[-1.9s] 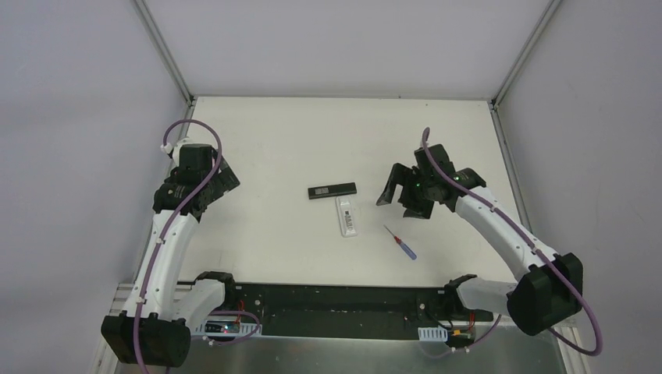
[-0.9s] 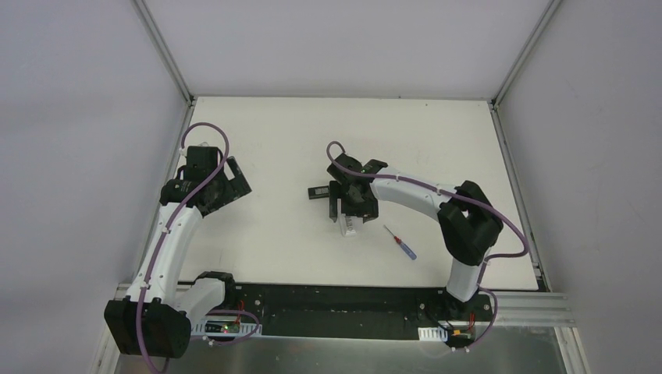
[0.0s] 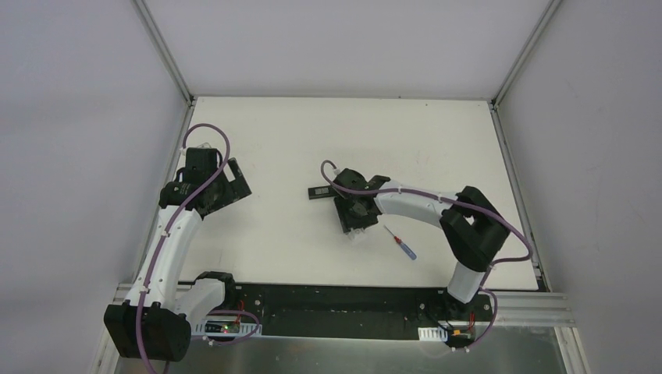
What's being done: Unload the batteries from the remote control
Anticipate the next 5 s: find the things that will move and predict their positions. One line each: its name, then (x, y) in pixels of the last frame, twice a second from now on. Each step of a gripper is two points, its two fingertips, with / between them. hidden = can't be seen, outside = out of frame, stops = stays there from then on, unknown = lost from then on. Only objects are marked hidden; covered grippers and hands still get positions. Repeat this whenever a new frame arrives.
white remote control: (353, 221) hidden hidden (339, 237) (339, 237) (339, 238) (340, 241) stops
robot's left gripper: (217, 205)/(247, 192) (229, 205)/(258, 194) (248, 216)/(273, 205) (282, 223)/(305, 218) (302, 229)/(322, 226) (309, 235)/(325, 232) (315, 234)/(331, 232) (321, 233)/(331, 232) stops
robot's right gripper: (347, 232)/(362, 227) (358, 246)/(366, 233) (350, 244)/(352, 228) (349, 226)/(364, 205) (356, 216)/(370, 222) (351, 228)/(362, 234) (346, 231)/(354, 235) (351, 231)/(359, 236) stops

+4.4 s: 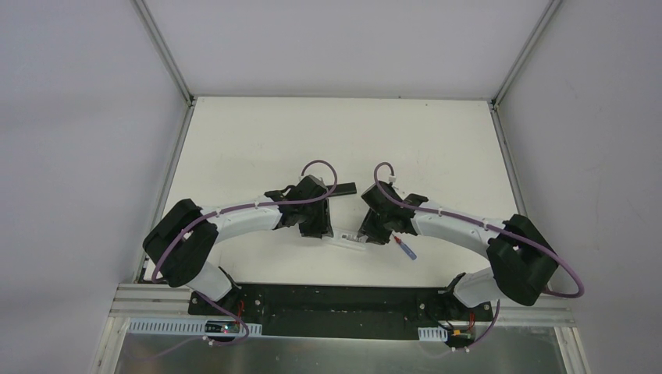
white battery cover: (351, 238) (351, 238) (351, 238) (351, 238) (351, 238) (351, 238) (350, 237) (349, 236) (348, 234) (346, 225) (342, 215)
robot's right gripper: (359, 235)/(367, 239) (356, 231)/(364, 235) (355, 234)/(363, 238) (354, 235)/(362, 239) (354, 237)/(359, 240) (354, 236)/(358, 239) (353, 234)/(357, 237) (352, 233)/(356, 236) (352, 230)/(356, 233) (352, 221)/(355, 225) (341, 198)/(344, 202)

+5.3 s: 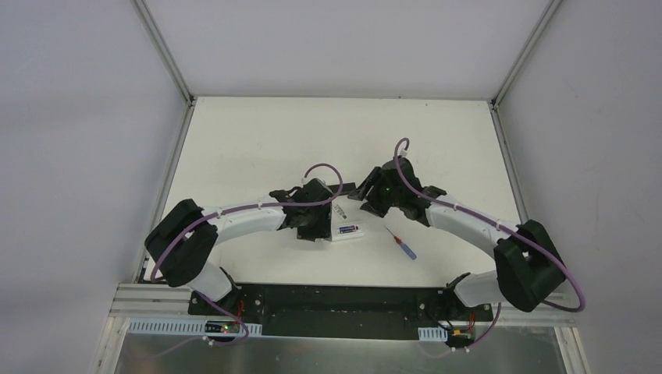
blue and red screwdriver: (401, 243) (401, 243) (401, 243) (400, 243) (392, 242) (377, 228) (367, 235) stops
robot's left gripper: (317, 238)/(331, 238) (312, 227)/(332, 228) (311, 217)/(332, 220) (308, 218)/(330, 221) (307, 218)/(329, 222) (302, 207)/(324, 206) (323, 205)/(340, 206) (345, 212)/(354, 214) (353, 217)/(356, 218) stops
robot's right gripper: (350, 195)/(362, 205) (392, 218)/(411, 228) (395, 241)/(414, 247) (392, 243)/(410, 246) (394, 248)/(398, 248) (373, 229)/(374, 229) (366, 237)/(366, 236) (364, 243)/(364, 242) (364, 243)/(364, 242) (364, 242)/(364, 242) (362, 244)/(367, 235)

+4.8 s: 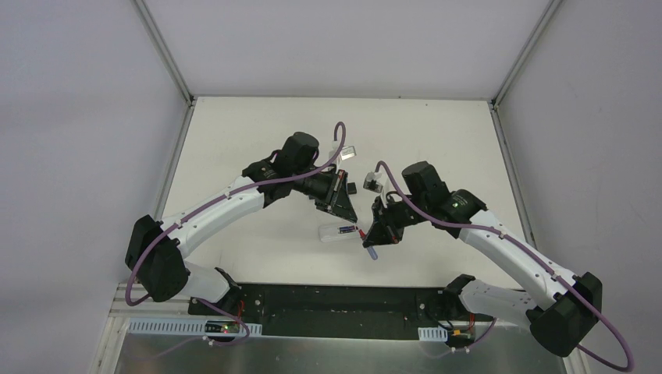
blue and red screwdriver: (365, 239) (359, 227) (351, 202) (349, 187) (353, 183) (353, 182) (353, 183) (353, 183) (353, 183) (351, 188) (373, 204)
robot's left gripper: (358, 218)/(358, 218) (350, 212)/(350, 212) (324, 182)/(324, 182) (327, 175)/(327, 175) (329, 171)/(330, 171) (329, 171)/(330, 171) (329, 172)/(329, 172) (329, 173)/(330, 172) (330, 173)/(330, 173) (317, 184)/(330, 174) (298, 198)/(322, 197)
robot's right gripper: (364, 242)/(365, 241) (361, 241)/(375, 226) (360, 199)/(370, 208) (360, 180)/(361, 187) (355, 182)/(355, 185) (353, 182)/(353, 185) (352, 181)/(352, 184) (351, 182)/(351, 184) (351, 181)/(351, 182) (353, 186)/(353, 187) (370, 206)/(372, 207)

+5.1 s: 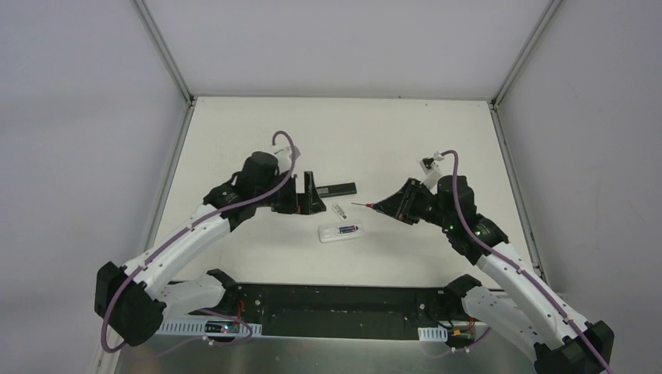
blue and red screwdriver: (376, 207) (392, 222) (391, 224) (384, 226) (375, 223) (367, 219) stops
robot's left gripper: (301, 205)/(326, 207) (318, 222)/(341, 235) (323, 225)/(343, 241) (326, 236)/(340, 245) (321, 230)/(338, 236) (320, 228)/(333, 231) (326, 232)/(336, 234) (330, 233)/(336, 235) stops
robot's right gripper: (375, 206)/(377, 207) (388, 221)/(391, 223) (387, 222)/(390, 224) (380, 225)/(383, 227) (372, 223)/(375, 225) (361, 219)/(364, 221) (362, 222)/(365, 223) (361, 222)/(364, 224) stops

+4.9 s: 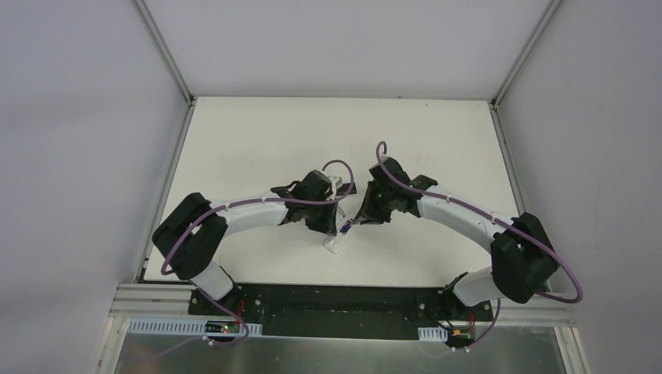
dark blue battery: (345, 227) (345, 227) (345, 227) (345, 227) (345, 227) (345, 225) hidden hidden (262, 216) (243, 215) (229, 213)
robot's left gripper: (334, 233)/(337, 233) (333, 232)/(338, 233) (334, 233)/(339, 234) (334, 233)/(339, 234) (334, 233)/(338, 234) (333, 233)/(338, 234) (330, 232)/(337, 234) (320, 230)/(334, 234) (248, 206)/(277, 199) (246, 220)/(274, 210) (223, 202)/(249, 189)
robot's right gripper: (357, 220)/(360, 221) (358, 221)/(361, 223) (358, 222)/(360, 224) (359, 223)/(362, 225) (359, 219)/(361, 221) (358, 216)/(361, 218) (355, 215)/(357, 217) (356, 213)/(359, 215) (363, 211)/(366, 213) stops

